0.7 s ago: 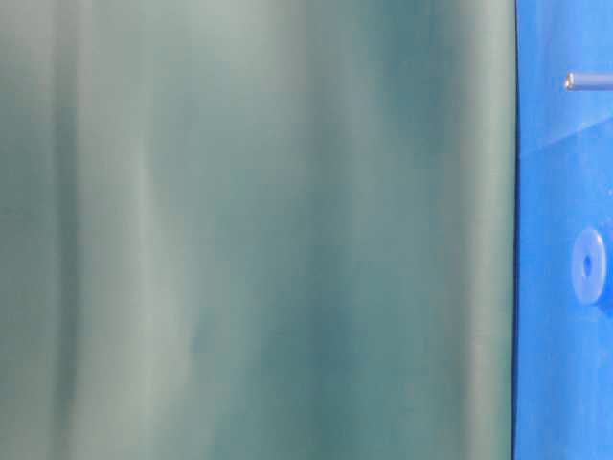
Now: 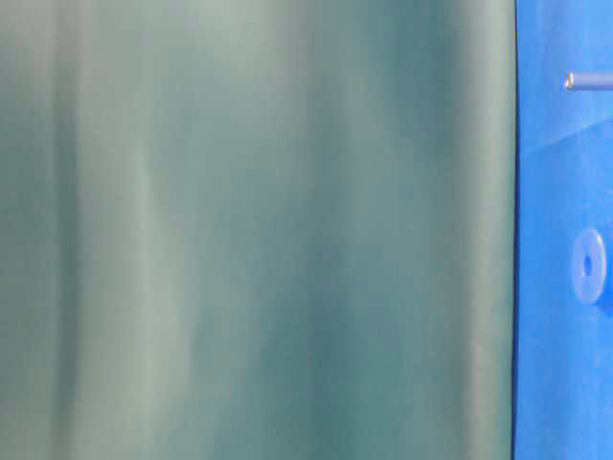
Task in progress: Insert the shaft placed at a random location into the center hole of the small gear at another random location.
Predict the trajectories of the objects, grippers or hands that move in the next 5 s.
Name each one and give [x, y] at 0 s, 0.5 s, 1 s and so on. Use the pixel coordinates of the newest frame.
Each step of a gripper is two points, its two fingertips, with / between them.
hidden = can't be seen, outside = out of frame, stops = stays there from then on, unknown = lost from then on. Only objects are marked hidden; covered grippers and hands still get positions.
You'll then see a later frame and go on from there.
light blue shaft with metal tip: [606, 81] [606, 81] [606, 81] [606, 81] [606, 81] [564, 75] [514, 74] [501, 118] [503, 188] [505, 258] [515, 271]
black robot gripper: outside outside [572, 89]/[536, 82] [575, 93]/[557, 89] [576, 95]/[566, 93] [532, 92]/[525, 89] [483, 92]/[476, 90] [471, 136]/[464, 133] [473, 206]/[466, 202] [475, 276]/[469, 271] [485, 290]/[479, 285]

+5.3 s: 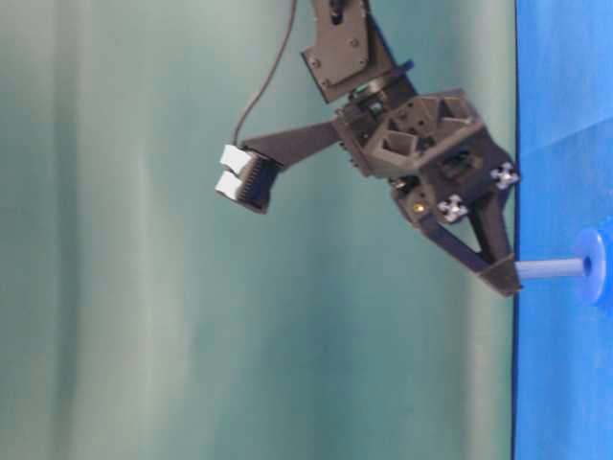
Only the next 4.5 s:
light blue shaft with metal tip: [539, 269] [565, 269] [604, 266] [611, 265] stops
black robot gripper: [511, 289]/[505, 285] [537, 290]/[530, 285] [575, 288]/[569, 283] [580, 287]/[574, 283] [580, 287]/[574, 283] [544, 294]/[533, 282] [507, 301]/[491, 282] [486, 272]/[468, 254] [470, 232]/[450, 218] [457, 199]/[436, 188]

